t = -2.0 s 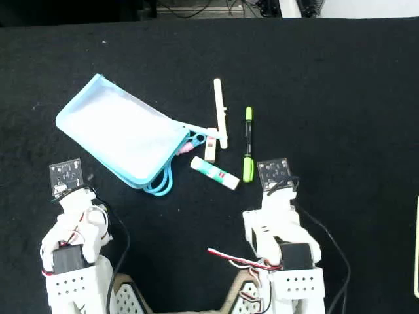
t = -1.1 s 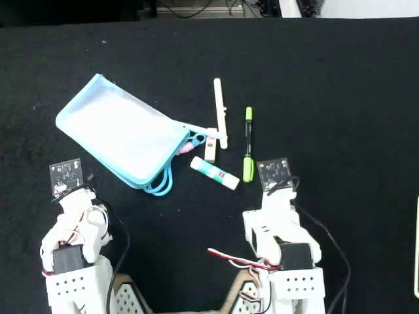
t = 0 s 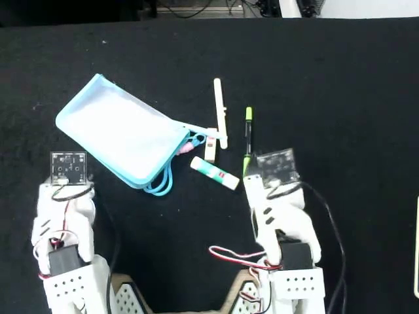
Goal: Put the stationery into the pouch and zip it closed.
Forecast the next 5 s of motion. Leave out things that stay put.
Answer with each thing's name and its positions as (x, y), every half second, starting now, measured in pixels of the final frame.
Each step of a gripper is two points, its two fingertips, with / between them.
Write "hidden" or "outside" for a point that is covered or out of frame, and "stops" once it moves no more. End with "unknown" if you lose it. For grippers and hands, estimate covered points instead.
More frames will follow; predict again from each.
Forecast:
blue mesh zipper pouch: (122, 132) (122, 132) (122, 132) (118, 129) (112, 126) (108, 123) (109, 123) (117, 130) (122, 136) (122, 136) (121, 129)
light blue pen: (189, 128) (189, 128) (189, 128) (189, 125) (189, 123) (190, 120) stops
left gripper: (64, 183)/(75, 182) (52, 154)/(66, 148) (56, 154)/(70, 148) (57, 155)/(71, 149) (56, 155)/(71, 148) (56, 154)/(71, 148) (56, 154)/(71, 148) (56, 154)/(71, 148) (56, 154)/(71, 148) (56, 154)/(71, 148) (110, 147)/(125, 148)
right gripper: (252, 156)/(259, 153) (224, 151)/(230, 149) (191, 146)/(204, 139) (182, 144)/(196, 138) (178, 143)/(192, 140) (178, 143)/(189, 140) (182, 144)/(191, 142) (183, 175)/(191, 169) (175, 202)/(184, 196) (177, 196)/(185, 189) (169, 177)/(177, 169)

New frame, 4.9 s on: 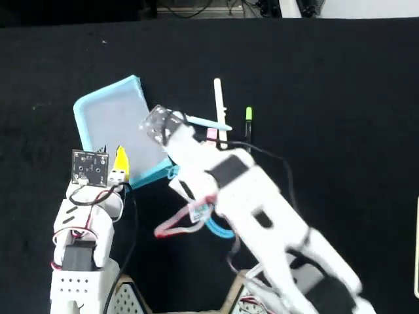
blue mesh zipper pouch: (124, 133) (106, 109) (100, 145) (105, 149) (109, 145) (108, 143) (105, 148) (107, 147) (105, 148) (92, 132) (110, 134)
left gripper: (105, 146)/(120, 146) (128, 150)/(142, 154) (90, 157)/(110, 158) (81, 164)/(102, 167) (106, 174)/(129, 180) (115, 170)/(140, 177) (113, 166)/(140, 175) (119, 168)/(143, 176) (116, 168)/(139, 176) (97, 158)/(124, 162) (94, 160)/(122, 163)
right gripper: (174, 181)/(183, 174) (146, 162)/(156, 150) (146, 168)/(155, 155) (146, 170)/(155, 156) (145, 170)/(154, 157) (145, 170)/(154, 156) (145, 171)/(154, 157) (145, 171)/(154, 158) (140, 170)/(148, 156) (133, 173)/(142, 158) (132, 173)/(141, 159)

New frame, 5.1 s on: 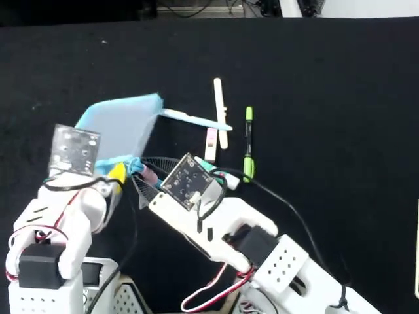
blue mesh zipper pouch: (115, 135) (117, 134) (113, 129) (115, 137) (115, 145) (109, 149) (103, 152) (96, 156) (95, 152) (95, 146) (93, 142)
left gripper: (94, 161)/(122, 164) (106, 172)/(120, 177) (113, 179)/(123, 183) (96, 178)/(106, 182) (56, 154)/(72, 156) (47, 145)/(68, 147) (63, 155)/(84, 158) (78, 165)/(101, 170) (99, 180)/(118, 188) (120, 197)/(136, 209) (119, 192)/(132, 201)
right gripper: (132, 173)/(141, 159) (132, 171)/(141, 157) (129, 167)/(138, 152) (126, 171)/(135, 156) (124, 175)/(134, 160) (127, 181)/(136, 166) (133, 192)/(141, 178) (138, 203)/(146, 189) (143, 202)/(152, 190) (149, 199)/(157, 188) (149, 199)/(157, 188)

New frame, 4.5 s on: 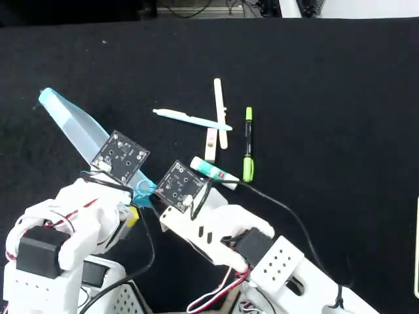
blue mesh zipper pouch: (95, 146) (93, 142) (92, 139) (98, 134) (118, 138) (160, 159) (160, 159) (160, 159) (158, 158) (143, 145) (132, 133)
left gripper: (120, 197)/(136, 209) (119, 192)/(132, 201) (118, 187)/(127, 193) (102, 165)/(110, 169) (91, 147)/(99, 150) (96, 145)/(104, 148) (119, 173)/(142, 183) (130, 186)/(153, 199) (139, 182)/(147, 186) (110, 162)/(117, 166) (94, 145)/(100, 147)
right gripper: (149, 199)/(157, 188) (149, 199)/(157, 188) (149, 199)/(157, 188) (157, 185)/(167, 173) (168, 171)/(179, 158) (179, 161)/(189, 149) (179, 161)/(189, 149) (179, 161)/(189, 149) (179, 161)/(189, 149) (175, 157)/(186, 145) (194, 148)/(204, 139)

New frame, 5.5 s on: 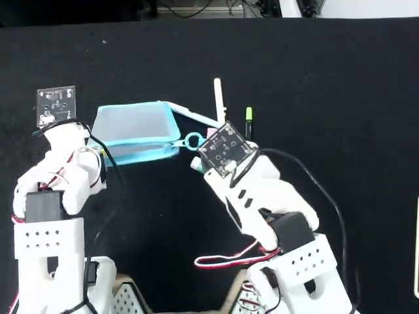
blue mesh zipper pouch: (133, 132) (129, 135) (121, 134) (115, 133) (115, 133) (115, 133) (115, 133) (116, 133) (125, 132) stops
green and black marker: (248, 145) (248, 145) (248, 145) (248, 145) (248, 145) (250, 144) (255, 132) (226, 140) (168, 148) (150, 141) (139, 147)
left gripper: (98, 149)/(104, 152) (92, 151)/(99, 154) (85, 151)/(91, 153) (79, 150)/(85, 153) (79, 150)/(85, 153) (79, 150)/(85, 153) (79, 150)/(85, 153) (80, 150)/(87, 153) (93, 151)/(100, 153) (97, 151)/(103, 154) (97, 151)/(103, 154)
right gripper: (198, 150)/(207, 141) (197, 154)/(217, 139) (220, 139)/(240, 131) (239, 126)/(257, 122) (244, 118)/(257, 116) (247, 113)/(255, 112) (253, 99)/(261, 98) (223, 108)/(236, 103) (167, 126)/(181, 117) (147, 133)/(158, 123) (134, 150)/(146, 137)

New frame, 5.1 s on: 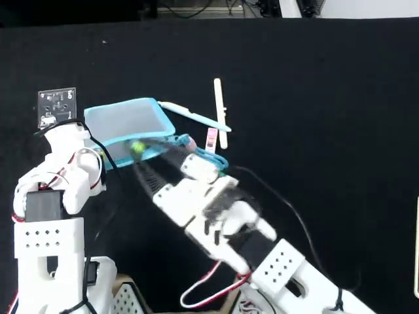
light blue pen: (194, 116) (194, 116) (194, 116) (194, 116) (206, 112) (228, 115) (252, 124) (264, 122) (262, 111) (269, 104) (278, 94)
right gripper: (132, 154)/(143, 141) (123, 184)/(137, 155) (162, 166)/(177, 142) (214, 135)/(228, 123) (225, 129)/(232, 121) (239, 127)/(246, 121) (252, 123)/(260, 119) (258, 115)/(267, 113) (257, 107)/(266, 105) (265, 93)/(274, 93) (276, 77)/(286, 77)

